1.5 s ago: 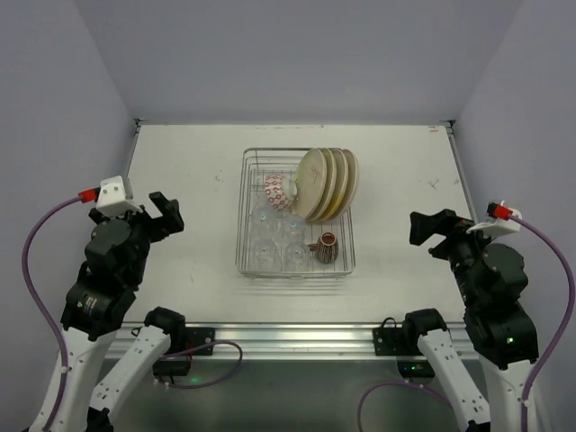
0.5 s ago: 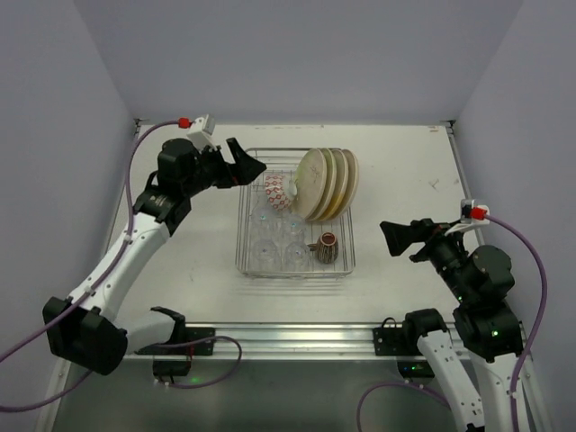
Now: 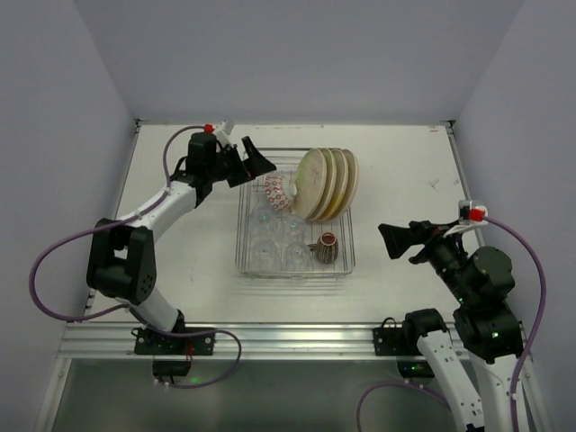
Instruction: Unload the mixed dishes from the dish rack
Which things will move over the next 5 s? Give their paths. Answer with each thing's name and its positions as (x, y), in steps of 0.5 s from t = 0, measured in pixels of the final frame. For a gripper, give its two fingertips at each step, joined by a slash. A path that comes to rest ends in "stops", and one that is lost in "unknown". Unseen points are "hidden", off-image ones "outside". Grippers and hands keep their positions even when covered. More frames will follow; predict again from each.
robot's left gripper: (256, 176)/(275, 167) (264, 182)/(281, 172) (270, 186)/(285, 175) (277, 184)/(288, 173) (281, 184)/(287, 173) (283, 183)/(287, 172) stops

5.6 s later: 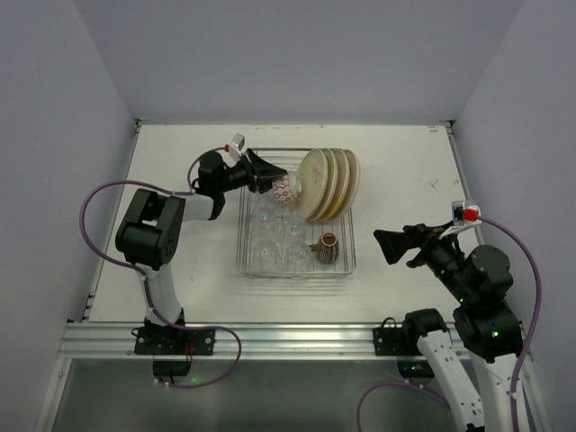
patterned bowl with blue inside: (286, 187) (287, 174) (282, 163) (241, 134) (199, 153) (181, 166) (176, 174) stops
robot's left gripper: (286, 178)/(287, 172) (289, 166)/(289, 166) (287, 157)/(287, 157) (252, 128)/(252, 128) (212, 146)/(212, 146) (195, 170)/(195, 170) (190, 175)/(193, 174) (175, 159)/(204, 153) (178, 143)/(209, 132) (181, 196)/(212, 191) (180, 211)/(212, 207)
robot's right gripper: (376, 230)/(402, 226) (376, 230)/(402, 226) (376, 230)/(402, 226) (376, 230)/(402, 226) (376, 231)/(402, 227) (376, 232)/(402, 228) (375, 233)/(401, 228) (371, 228)/(396, 227) (364, 208)/(388, 213) (358, 188)/(381, 192) (328, 174)/(351, 175)

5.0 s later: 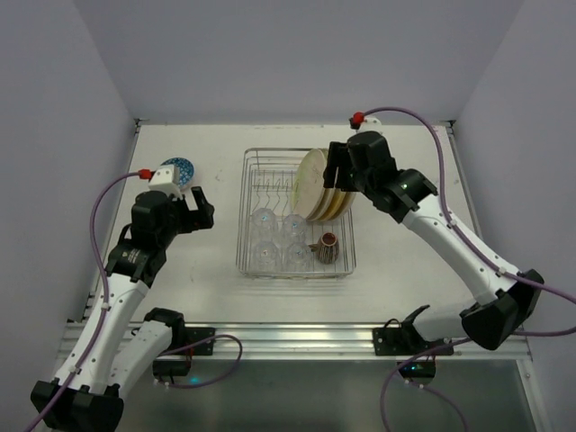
robot's left gripper: (180, 211)/(212, 207) (182, 211)/(214, 208) (182, 211)/(214, 208) (192, 210)/(223, 209) (265, 181)/(294, 187) (314, 164)/(335, 169) (313, 166)/(332, 170) (313, 167)/(326, 170) (314, 168)/(326, 170) (314, 169)/(321, 170) (313, 167)/(319, 168)
robot's right gripper: (326, 173)/(349, 174) (312, 171)/(334, 171) (314, 172)/(335, 172) (337, 168)/(359, 170) (383, 183)/(407, 189) (400, 197)/(425, 204) (397, 203)/(423, 209) (397, 204)/(423, 209) stops

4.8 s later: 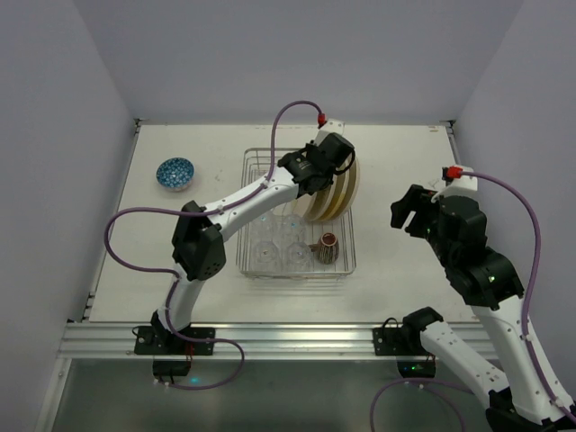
cream and green plate: (309, 183) (308, 177) (309, 168) (307, 166) hidden (267, 178) (275, 191) (282, 199) (281, 200) (293, 188) (362, 150)
robot's left gripper: (314, 168)/(320, 170) (312, 165)/(316, 166) (313, 154)/(318, 154) (316, 145)/(321, 146) (301, 154)/(306, 156) (279, 164)/(283, 167) (295, 194)/(298, 198) (305, 206)/(308, 210) (303, 216)/(305, 219) (286, 197)/(305, 223) (264, 178)/(294, 202)
robot's right gripper: (393, 204)/(419, 210) (392, 206)/(418, 211) (391, 206)/(417, 211) (391, 206)/(417, 211) (389, 196)/(415, 203) (339, 164)/(357, 168) (306, 163)/(317, 175) (291, 176)/(299, 191) (292, 185)/(293, 187) (309, 173)/(309, 175) (365, 134)/(365, 136)

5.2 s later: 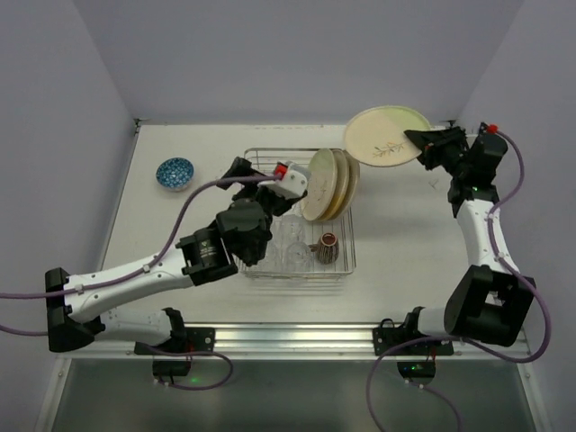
cream and green plate: (387, 136) (420, 174) (407, 188) (402, 190) (399, 192) stops
robot's left gripper: (241, 159)/(277, 177) (196, 170)/(238, 176) (195, 181)/(235, 189) (195, 183)/(235, 190) (185, 182)/(224, 187) (168, 184)/(206, 181) (157, 200)/(194, 192) (168, 211)/(204, 206) (172, 211)/(208, 206) stops
robot's right gripper: (405, 132)/(405, 135) (436, 173)/(436, 176) (423, 187)/(423, 190) (421, 178)/(422, 198) (414, 187)/(422, 208) (416, 184)/(428, 209) (385, 151)/(409, 163) (354, 172)/(375, 174) (352, 175)/(365, 176) (351, 177)/(360, 178) (350, 177)/(354, 178)

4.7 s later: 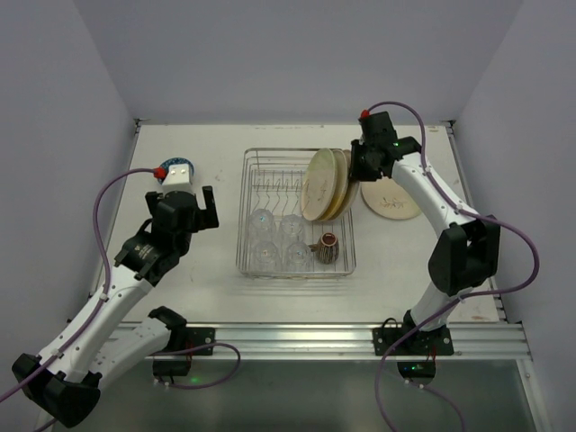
cream and pink plate: (342, 184) (344, 183) (347, 181) (355, 174) (374, 164) (411, 164) (416, 177) (406, 184) (402, 187) (399, 188) (397, 189)
robot's right gripper: (351, 178)/(356, 179) (350, 177)/(354, 178) (356, 175)/(359, 175) (363, 169)/(367, 170) (380, 161)/(384, 161) (435, 161)/(438, 163) (430, 185)/(432, 188) (423, 186)/(425, 189) (418, 192)/(420, 195) (415, 185)/(422, 203) (406, 186)/(418, 205)

